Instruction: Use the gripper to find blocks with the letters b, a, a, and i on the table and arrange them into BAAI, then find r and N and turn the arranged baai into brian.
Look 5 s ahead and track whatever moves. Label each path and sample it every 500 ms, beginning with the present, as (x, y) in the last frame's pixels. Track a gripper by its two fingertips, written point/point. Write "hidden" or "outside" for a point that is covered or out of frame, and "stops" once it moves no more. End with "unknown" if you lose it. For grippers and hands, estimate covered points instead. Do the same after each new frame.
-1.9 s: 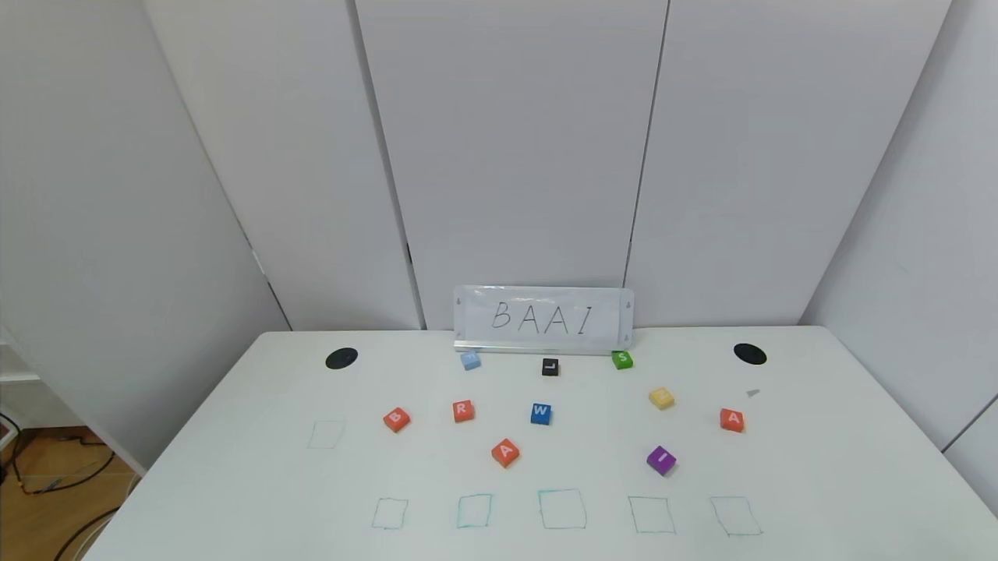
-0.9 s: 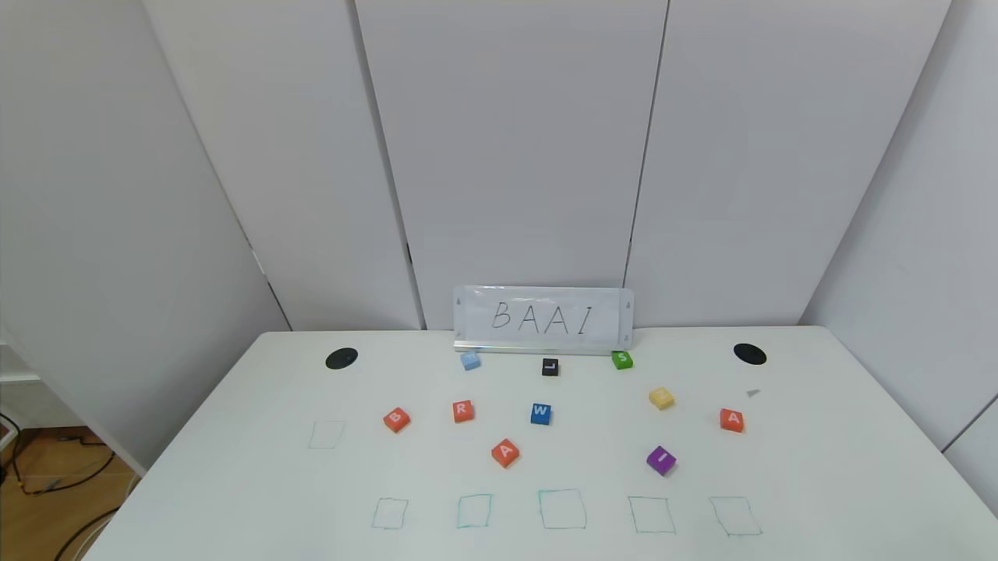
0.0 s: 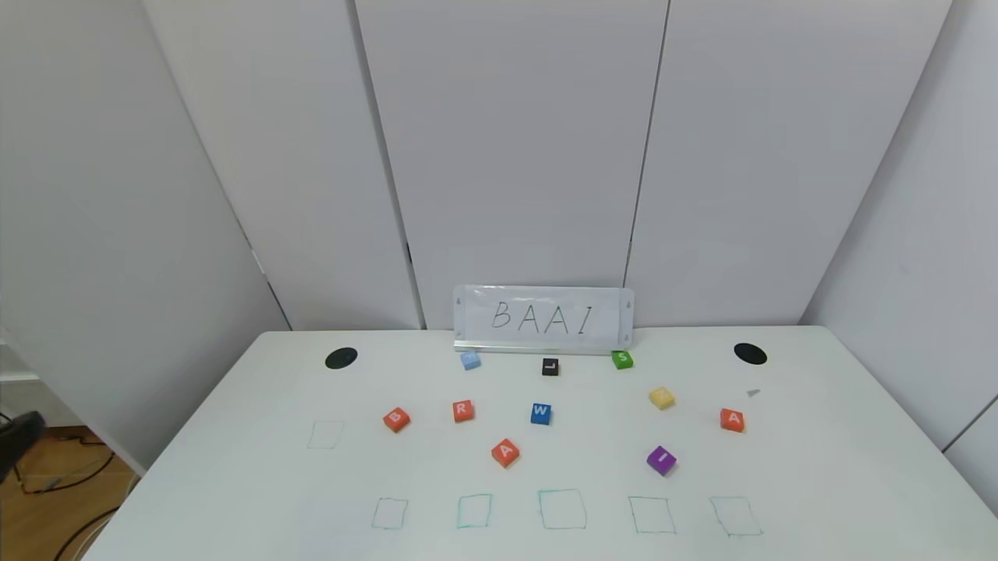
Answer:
robot's left gripper: outside/(20, 416) (25, 338)/(152, 346) (125, 367)/(244, 347) (242, 373)/(340, 329) (305, 406)/(384, 360) (332, 430)/(400, 385) (351, 443)/(412, 401) (357, 442)/(415, 403) (356, 443)/(412, 405) (362, 441)/(406, 410) (376, 432)/(391, 422)
robot's right gripper: outside (977, 322)/outside (931, 322)/outside (926, 327)/outside (946, 322)/outside (957, 325)/outside (953, 335)/outside (952, 337)/outside (946, 346)/outside stops

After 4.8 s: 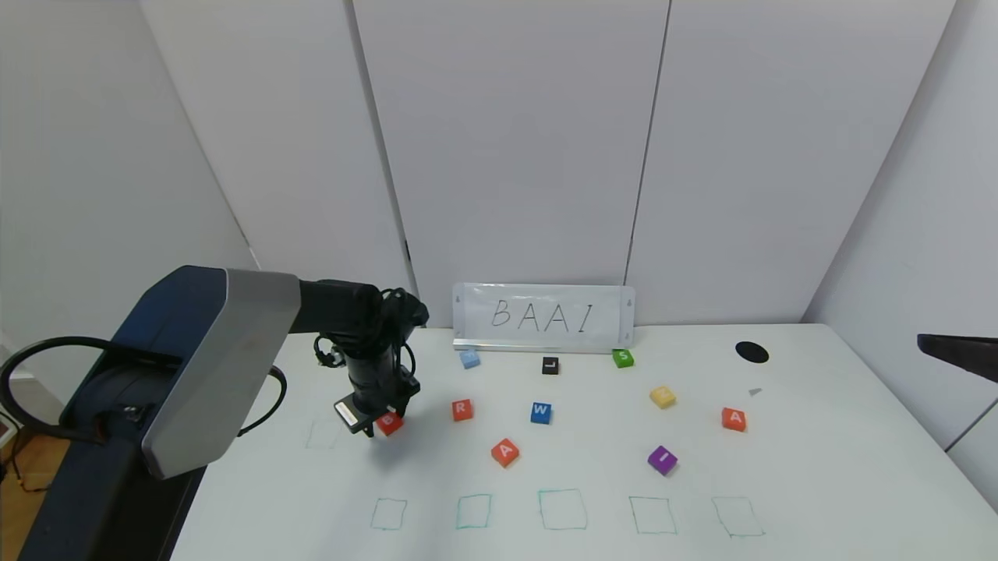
red block with letter B: (388, 422) (386, 425) (382, 420) (377, 445) (374, 475) (376, 494) (376, 506) (378, 510) (382, 511) stops
robot's left gripper: (371, 435)/(396, 417) (376, 433)/(391, 422) (374, 426)/(390, 416) (363, 447)/(383, 441) (362, 484)/(382, 484) (369, 499)/(390, 499) (365, 509)/(386, 510) (366, 516)/(386, 516) (372, 514)/(393, 514) (375, 517)/(395, 517) (368, 519)/(400, 519)
robot's right gripper: (944, 349)/outside (944, 350)/outside (943, 352)/outside (940, 356)/outside (937, 360)/outside (937, 360)/outside (932, 365)/outside (929, 368)/outside stops

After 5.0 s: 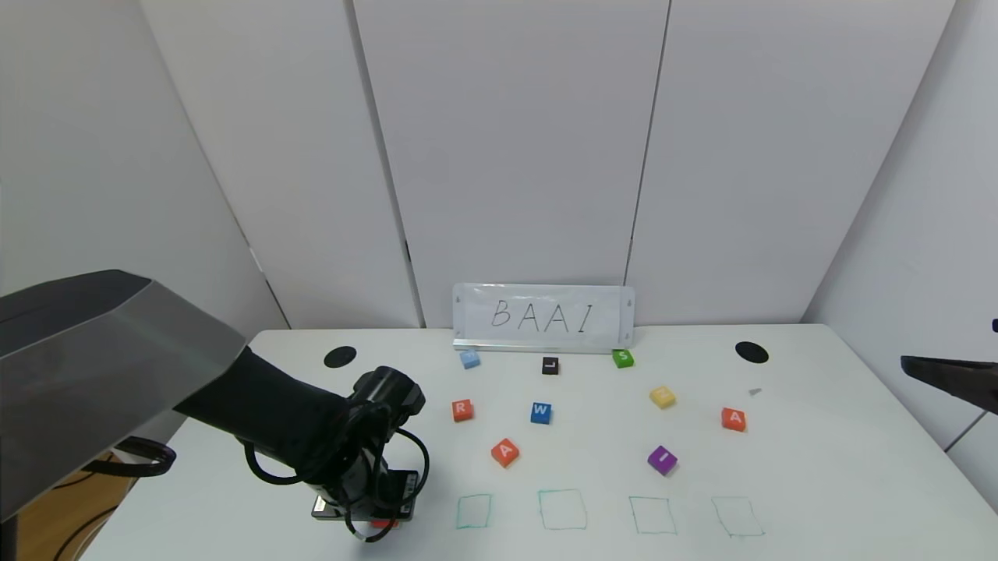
robot's left gripper: (368, 519)/(400, 519) (355, 513)/(413, 513) (353, 499)/(421, 495) (360, 470)/(435, 451) (398, 453)/(469, 412) (450, 460)/(509, 412) (465, 480)/(518, 430) (469, 478)/(520, 431) (468, 480)/(518, 434) (469, 484)/(517, 441) (486, 471)/(502, 457)
robot's right gripper: (926, 372)/outside (924, 374)/outside (923, 376)/outside (913, 384)/outside (890, 401)/(976, 354) (870, 426)/(946, 366) (860, 444)/(933, 379) (864, 444)/(936, 378) (865, 444)/(938, 377) (871, 444)/(944, 377) (873, 445)/(946, 377)

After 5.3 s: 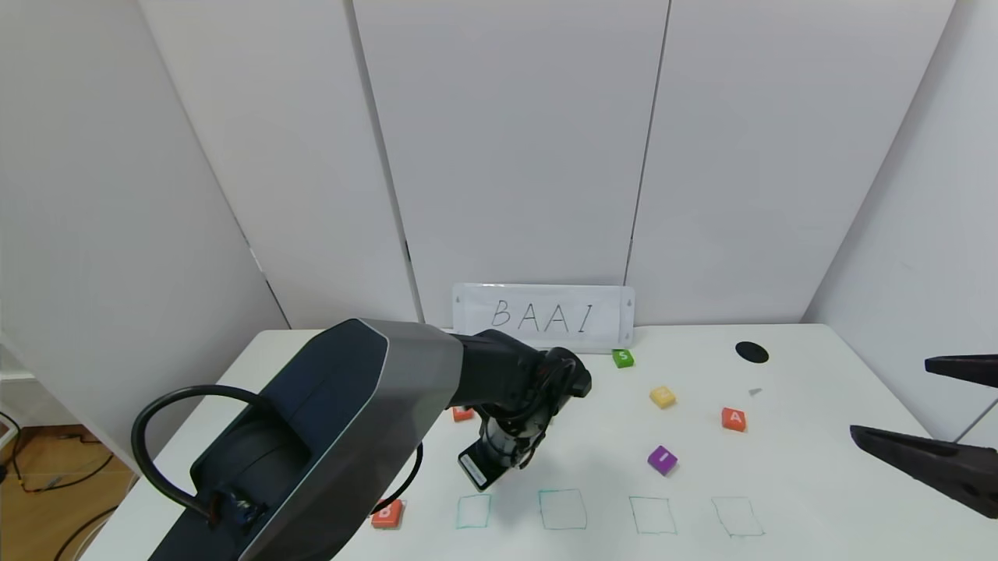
red block with letter A: hidden hidden (491, 457) (482, 471) (472, 485) hidden hidden hidden hidden hidden hidden
robot's left gripper: (488, 471)/(501, 459) (486, 466)/(500, 454) (481, 462)/(498, 452) (471, 475)/(492, 472) (455, 496)/(476, 496) (455, 505)/(475, 505) (459, 506)/(479, 506) (461, 506)/(480, 506) (462, 514)/(482, 514) (462, 514)/(482, 515) (452, 502)/(504, 503)
robot's right gripper: (873, 446)/(946, 377) (876, 445)/(949, 377) (878, 449)/(950, 378) (878, 454)/(949, 382) (873, 459)/(943, 386) (865, 465)/(933, 391) (856, 468)/(927, 395) (852, 470)/(924, 396) stops

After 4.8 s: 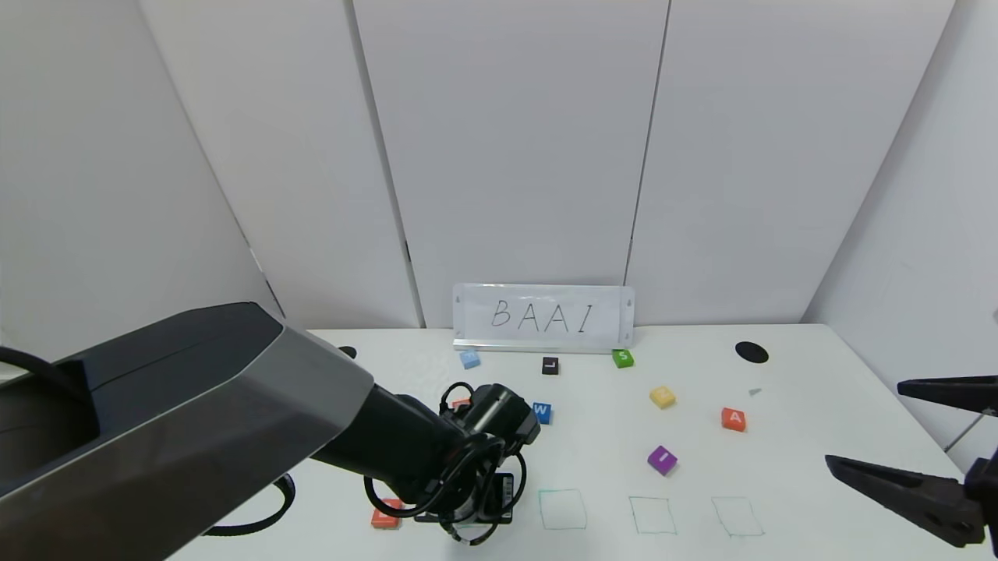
robot's left gripper: (454, 509)/(496, 510) (449, 483)/(511, 482) (430, 446)/(502, 439) (383, 401)/(461, 399) (342, 373)/(423, 370) (306, 368)/(387, 371) (273, 362)/(353, 366) (275, 364)/(354, 367) (281, 368)/(359, 372) (283, 371)/(361, 376) (291, 376)/(369, 383)
robot's right gripper: (847, 477)/(917, 402) (849, 476)/(919, 401) (837, 453)/(919, 391) (811, 440)/(900, 390) (760, 387)/(854, 373) (744, 389)/(835, 392) (733, 407)/(813, 417) (721, 418)/(792, 432) (710, 422)/(778, 435) (708, 426)/(773, 439) (714, 420)/(779, 435)

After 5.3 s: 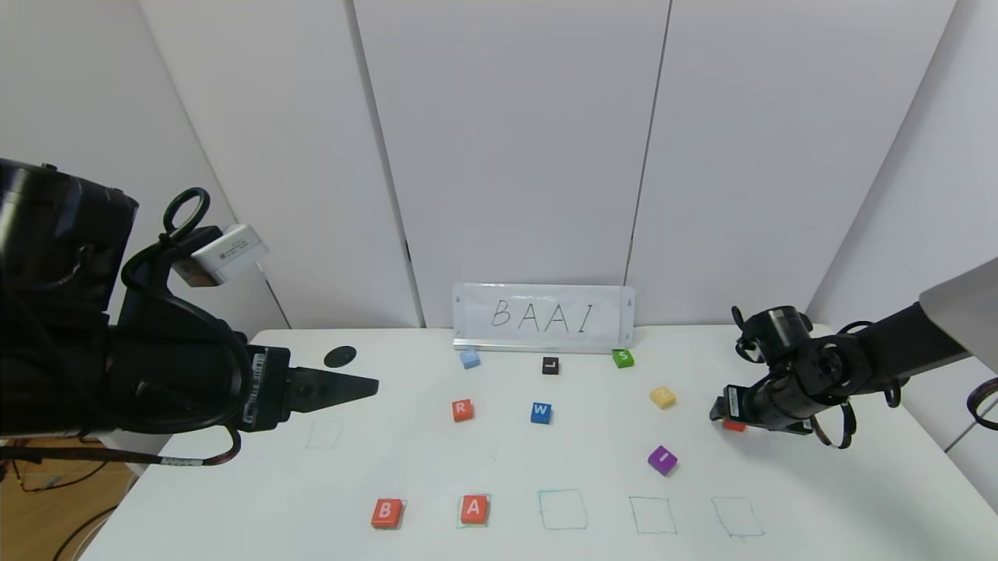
red block with letter A: (733, 419) (741, 421) (741, 421) (711, 421) (682, 422) hidden hidden hidden hidden hidden hidden
robot's right gripper: (718, 423)/(775, 434) (735, 426)/(754, 429) (735, 426)/(753, 430) (725, 430)/(744, 433) (676, 428)/(696, 431) (643, 439)/(664, 441) (606, 470)/(628, 469) (570, 496)/(592, 494) (547, 510)/(570, 509) (551, 517)/(573, 517) (550, 524)/(572, 524)

